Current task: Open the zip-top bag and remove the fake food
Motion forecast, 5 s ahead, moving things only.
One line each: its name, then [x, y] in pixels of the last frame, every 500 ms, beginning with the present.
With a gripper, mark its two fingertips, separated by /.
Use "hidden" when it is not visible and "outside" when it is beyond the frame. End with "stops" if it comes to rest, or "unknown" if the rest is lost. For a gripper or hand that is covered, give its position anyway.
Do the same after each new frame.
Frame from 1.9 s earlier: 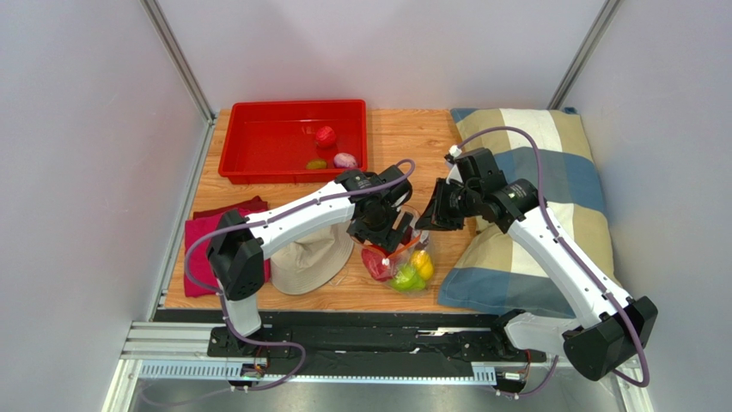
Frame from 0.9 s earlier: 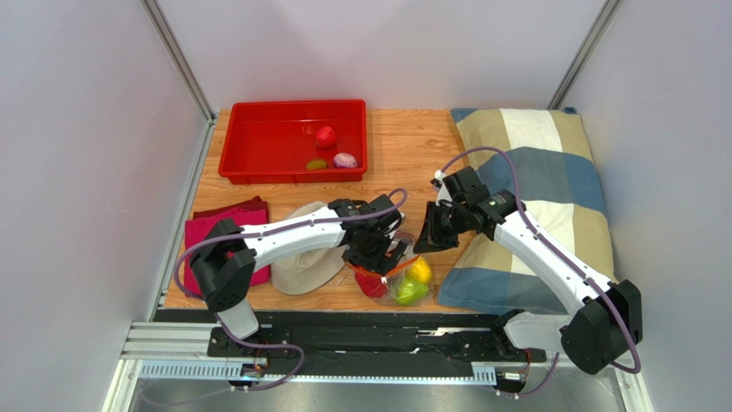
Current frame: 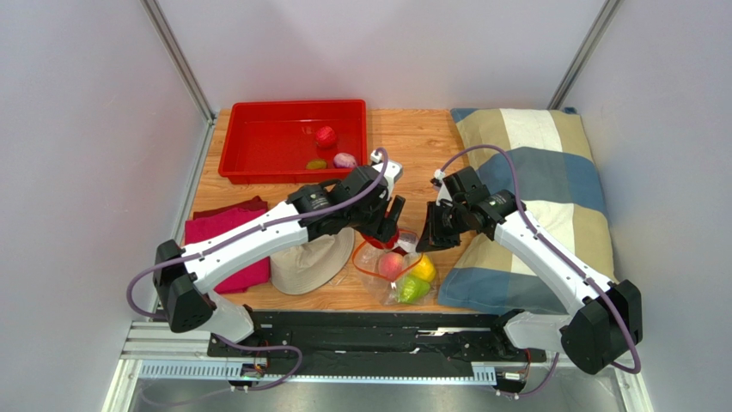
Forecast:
clear zip-top bag with orange zipper: [396, 268] [397, 264] [397, 260] [397, 248] [397, 247] [398, 243] [400, 245] [402, 245] [402, 243] stops
red bell pepper: [383, 234] [330, 168] [308, 140] [312, 142] [309, 131] [308, 131] [308, 131] [308, 131] [308, 131] hidden hidden
pink peach: [391, 265] [390, 262] [391, 259] [393, 251] [392, 250] [389, 244] [387, 239] [391, 230] [395, 205] [350, 144] [334, 140]
green pear: [413, 289] [413, 287] [413, 284] [413, 274] [412, 273] [408, 267] [399, 264] [399, 261] [405, 265] stops
yellow pear: [422, 269] [422, 268] [422, 265] [422, 256] stops
dark red apple: [401, 248] [400, 244] [400, 241] [401, 232] [400, 231] [398, 226] [409, 231] [417, 230] [409, 230] stops
robot's left gripper: [371, 220]/[394, 231] [319, 154]/[339, 145] [296, 141]/[312, 126] [298, 153]/[311, 145] [378, 198]/[378, 198] [389, 238]/[390, 238] [380, 238]/[404, 246] [385, 233]/[404, 241] [393, 219]/[407, 232] [343, 142]/[361, 135] [311, 155]/[333, 147]
robot's right gripper: [418, 249]/[418, 249] [417, 243]/[417, 243] [415, 238]/[415, 238] [416, 221]/[416, 221] [405, 216]/[405, 216] [402, 214]/[402, 214] [405, 219]/[405, 219] [409, 221]/[409, 221] [424, 223]/[424, 223] stops

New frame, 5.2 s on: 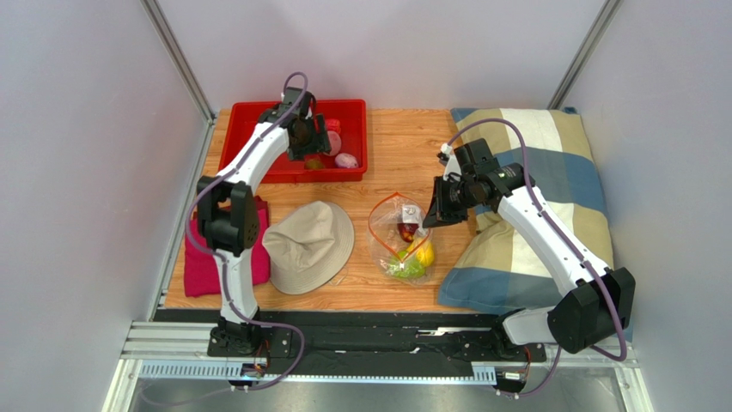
clear zip-top bag with orange zipper: [403, 239] [403, 242] [405, 247] [407, 253] [407, 259] [403, 256] [399, 252] [398, 251] [397, 249] [396, 251] [394, 255]
pink peach: [331, 143] [346, 141] stops
green pear: [406, 266] [407, 267] [408, 269] [408, 273] [399, 261] [370, 195] [341, 129] [326, 143] stops
yellow pear: [422, 253] [423, 254] [426, 255] [428, 261] [427, 267] [412, 270] [398, 273] stops
dark red apple: [407, 229] [406, 231] [405, 235] [403, 245] [397, 254] [393, 252] [388, 250] stops
robot's left gripper: [307, 159]/[329, 153] [406, 221]/[406, 221] [402, 248]/[415, 252] [395, 261]/[415, 271] [397, 272]/[410, 282] [386, 205]/[402, 219] [335, 122]/[355, 118] [317, 157]/[339, 144] [361, 165]/[373, 166] [402, 241]/[402, 241] [395, 250]/[408, 257]

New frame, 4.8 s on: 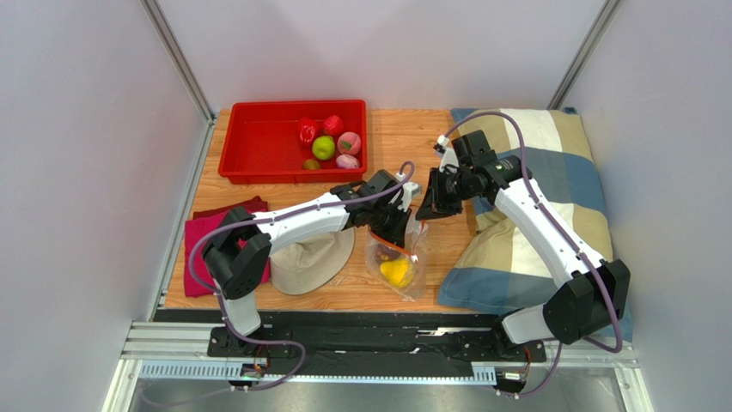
clear zip-top bag with orange zipper: [396, 253] [391, 258] [392, 261] [391, 258] [374, 246] [374, 226] [392, 227] [402, 230] [405, 224] [439, 218] [431, 225]
yellow pear: [396, 270] [390, 274] [388, 279] [388, 258] [374, 214] [384, 187] [406, 186] [420, 182] [433, 172] [408, 166] [356, 149]
dark red apple: [387, 250] [383, 253] [382, 257] [381, 247] [360, 253] [359, 241] [376, 235] [378, 232] [380, 228] [448, 210] [441, 223]
robot's left gripper: [401, 247]/[403, 248] [387, 260]/[403, 271] [390, 269]/[405, 282] [392, 250]/[402, 260] [376, 201]/[388, 207] [379, 172]/[388, 172] [422, 190]/[426, 198] [420, 169]/[428, 179] [434, 149]/[446, 162] [423, 153]/[437, 161] [342, 132]/[354, 128]
robot's right gripper: [418, 217]/[418, 217] [419, 224]/[419, 224] [421, 230]/[421, 230] [426, 229]/[426, 229] [420, 221]/[420, 221] [417, 201]/[417, 201] [442, 191]/[442, 191] [446, 191]/[446, 191] [444, 177]/[444, 177] [443, 185]/[443, 185] [443, 204]/[443, 204]

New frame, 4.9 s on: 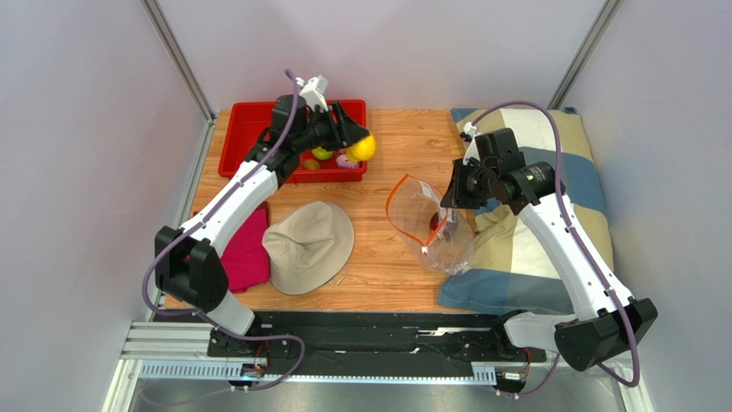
clear zip-top bag with orange zipper: [431, 225] [430, 226] [428, 228] [421, 228] [414, 236] [401, 244] [402, 251] [413, 258] [422, 263] [424, 258] [404, 258]
yellow pear: [361, 147] [323, 157] [318, 162] stops
dark red apple: [441, 223] [440, 224] [441, 225] [433, 225] [426, 230] [416, 243] [415, 248] [422, 254] [428, 258] [424, 251] [384, 253]
brown-green kiwi: [311, 166] [308, 164] [294, 164] stops
robot's left gripper: [355, 134]/[367, 132] [314, 151]/[330, 145] [326, 151]/[330, 151] [395, 206]/[395, 206] [409, 211]/[409, 211] [400, 206]/[400, 206] [403, 224]/[406, 225] [426, 242]/[426, 242] [421, 248]/[439, 262] [421, 249]/[434, 259] [421, 243]/[421, 243]
robot's right gripper: [443, 204]/[443, 204] [440, 206]/[440, 206] [427, 208]/[427, 208] [414, 202]/[414, 202] [409, 205]/[409, 205] [390, 200]/[390, 200] [410, 217]/[410, 217] [435, 225]/[435, 225] [441, 229]/[441, 229] [444, 230]/[444, 230] [450, 231]/[450, 231]

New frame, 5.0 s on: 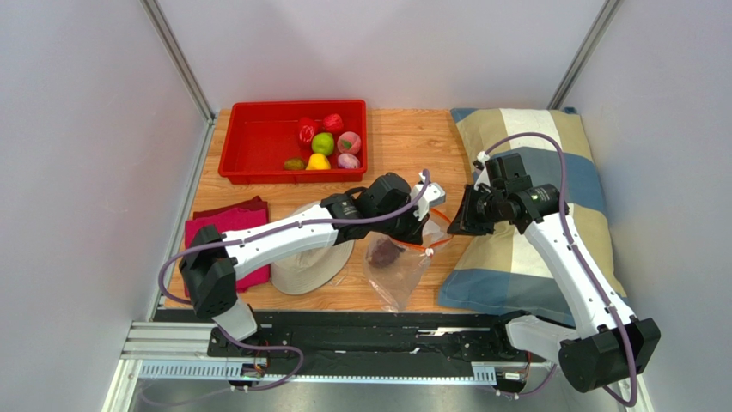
clear zip-top bag with orange zipper: [404, 258] [405, 261] [403, 257] [399, 252] [401, 252] [399, 253] [405, 248] [412, 242] [410, 246] stops
dark red apple: [384, 253] [384, 254] [385, 248] [384, 244] [379, 257] [380, 265] [393, 261] [405, 257] stops
robot's left gripper: [421, 243]/[421, 243] [405, 256]/[411, 263] [388, 237]/[397, 247] [381, 226]/[396, 242] [383, 235]/[395, 249] [399, 234]/[401, 236] [387, 245]/[399, 259] [410, 225]/[423, 237] [401, 246]/[416, 261] [397, 247]/[415, 268] [395, 243]/[413, 262]
robot's right gripper: [450, 231]/[450, 231] [447, 232]/[447, 232] [443, 226]/[443, 226] [440, 221]/[440, 221] [440, 224]/[440, 224] [440, 226]/[440, 226] [440, 227]/[440, 227] [449, 203]/[449, 203] [440, 222]/[440, 222] stops

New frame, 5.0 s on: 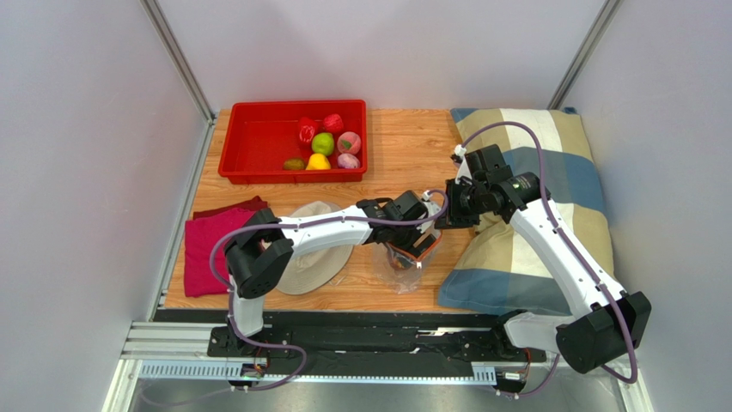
dark red apple: [401, 258] [395, 262] [396, 264] [397, 261] [398, 259] [389, 270] [390, 270] [391, 272] [394, 264] [393, 261] [399, 265]
robot's left gripper: [395, 243]/[413, 262] [412, 222]/[412, 222] [393, 239]/[408, 256] [390, 248]/[407, 273] [400, 253]/[405, 260] [401, 248]/[402, 248] [381, 252]/[399, 276] [378, 260]/[395, 284] [387, 255]/[404, 278] [395, 263]/[398, 267] [390, 254]/[408, 277]

